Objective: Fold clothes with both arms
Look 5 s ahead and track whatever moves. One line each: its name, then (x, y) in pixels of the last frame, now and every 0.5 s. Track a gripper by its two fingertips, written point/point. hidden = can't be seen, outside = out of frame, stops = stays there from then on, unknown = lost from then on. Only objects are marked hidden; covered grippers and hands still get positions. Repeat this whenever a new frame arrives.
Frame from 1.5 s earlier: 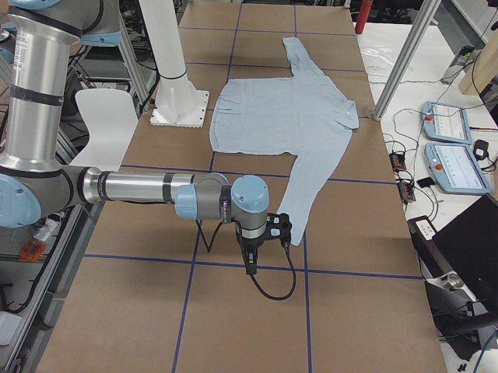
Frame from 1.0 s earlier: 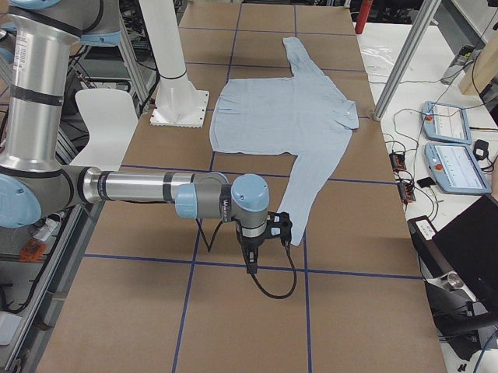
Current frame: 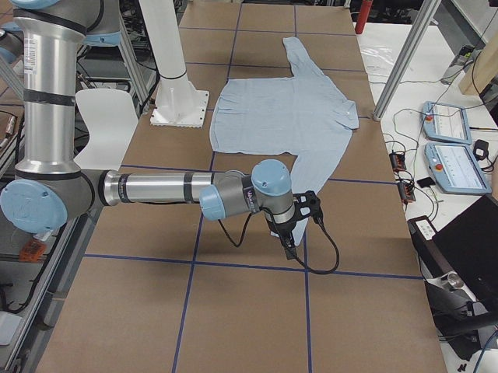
robot's right gripper: (284, 228)/(291, 254) (293, 213)/(296, 238) (294, 209)/(293, 231) (290, 216)/(287, 236) (286, 223)/(283, 239) (283, 226)/(282, 241) (284, 230)/(283, 236) (286, 227)/(286, 227) (303, 185)/(303, 186) (311, 127)/(311, 127) (304, 101)/(304, 101)

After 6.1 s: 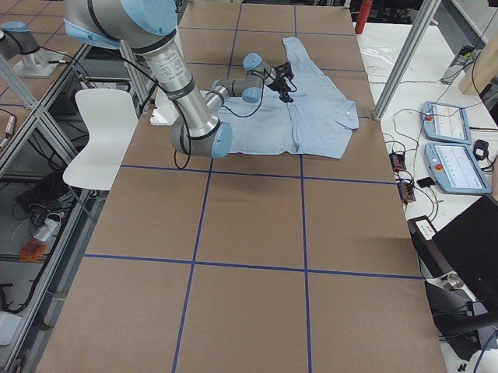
robot's left gripper: outside outside outside/(285, 6) (292, 15)/(289, 21) (292, 32)/(290, 37) (290, 37)/(288, 42) (288, 37)/(286, 43) (287, 40)/(285, 45) (286, 43)/(286, 45) (290, 42)/(290, 42) (299, 45)/(298, 45)
robot's right gripper: (290, 91)/(293, 101) (308, 93)/(309, 105) (316, 93)/(318, 108) (316, 130)/(323, 148) (310, 158)/(317, 178) stops

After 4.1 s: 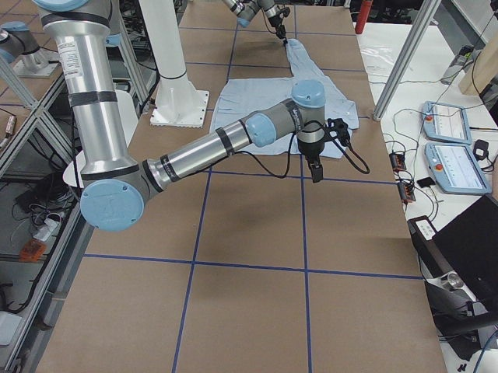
robot's left gripper: (287, 44)/(286, 44) (292, 41)/(292, 41) (304, 48)/(304, 48) (310, 69)/(310, 69) (305, 86)/(305, 86) (294, 99)/(293, 99) (291, 98)/(286, 101) (285, 86)/(278, 91) (285, 76)/(277, 81) (275, 63)/(268, 68) (254, 64)/(250, 70)
robot's right gripper: (309, 160)/(316, 181) (309, 160)/(316, 181) (309, 160)/(316, 181) (309, 161)/(316, 182) (309, 161)/(316, 182) (310, 161)/(316, 182) (310, 159)/(316, 180) (307, 141)/(310, 162) (300, 125)/(300, 143) (271, 122)/(268, 139) (247, 125)/(243, 141)

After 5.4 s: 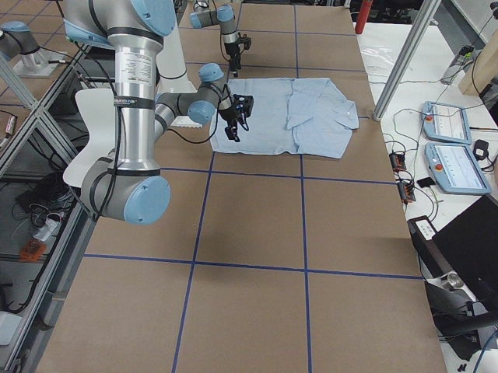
robot's left gripper: (240, 71)/(237, 78) (233, 77)/(231, 84) (232, 81)/(231, 85) (232, 82)/(232, 84) (232, 81)/(232, 81) (232, 79)/(232, 79) stops
robot's right gripper: (243, 125)/(238, 141) (242, 125)/(238, 141) (242, 125)/(238, 141) (242, 125)/(238, 141) (241, 124)/(236, 141) (235, 126)/(230, 142) (231, 134)/(226, 148) (225, 142)/(222, 152) (223, 146)/(220, 153) (221, 148)/(219, 154) (220, 146)/(220, 146)

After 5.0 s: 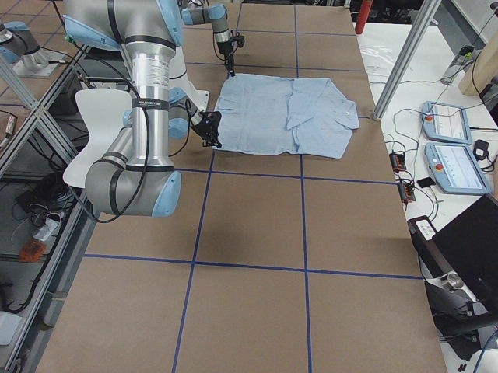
light blue long-sleeved shirt: (283, 116) (277, 111) (272, 106) (278, 107) (283, 109) (287, 111) (290, 114) (293, 116) stops
robot's left gripper: (234, 77)/(234, 77) (230, 69)/(230, 69) (225, 39)/(225, 39) (238, 37)/(238, 37) (267, 36)/(267, 36) (288, 43)/(288, 43) (304, 61)/(304, 61) (308, 72)/(308, 72) (306, 75)/(306, 75) (304, 69)/(301, 76) (286, 68)/(282, 77)
robot's right gripper: (220, 147)/(220, 147) (218, 130)/(218, 130) (211, 104)/(211, 104) (226, 91)/(226, 91) (257, 84)/(257, 84) (292, 90)/(292, 90) (309, 113)/(309, 113) (307, 132)/(307, 132) (305, 138)/(305, 139) (308, 133)/(307, 142) (307, 131)/(306, 145)

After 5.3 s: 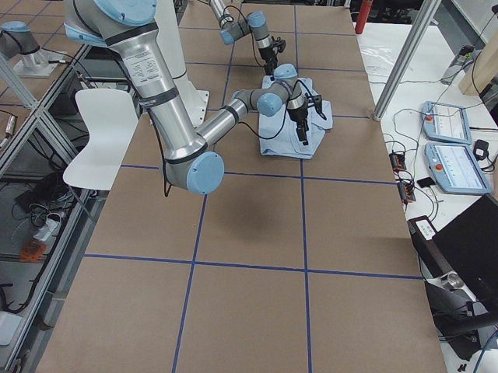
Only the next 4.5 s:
light blue long-sleeved shirt: (293, 119) (293, 119) (292, 119) (290, 115) (289, 110) (299, 103) (309, 95) (311, 94) stops
robot's left gripper: (278, 73)/(274, 81) (272, 78)/(269, 84) (271, 79)/(269, 83) (268, 76)/(268, 76) (278, 65)/(278, 65) (310, 59)/(310, 59) (333, 59)/(333, 59) (335, 51)/(333, 56) (329, 47)/(323, 57) (328, 46)/(322, 56)
robot's right gripper: (307, 132)/(306, 145) (307, 132)/(306, 145) (307, 132)/(306, 145) (307, 132)/(306, 145) (307, 129)/(306, 143) (304, 118)/(303, 132) (302, 114)/(301, 128) (307, 106)/(303, 120) (318, 99)/(310, 112) (318, 107)/(311, 118)

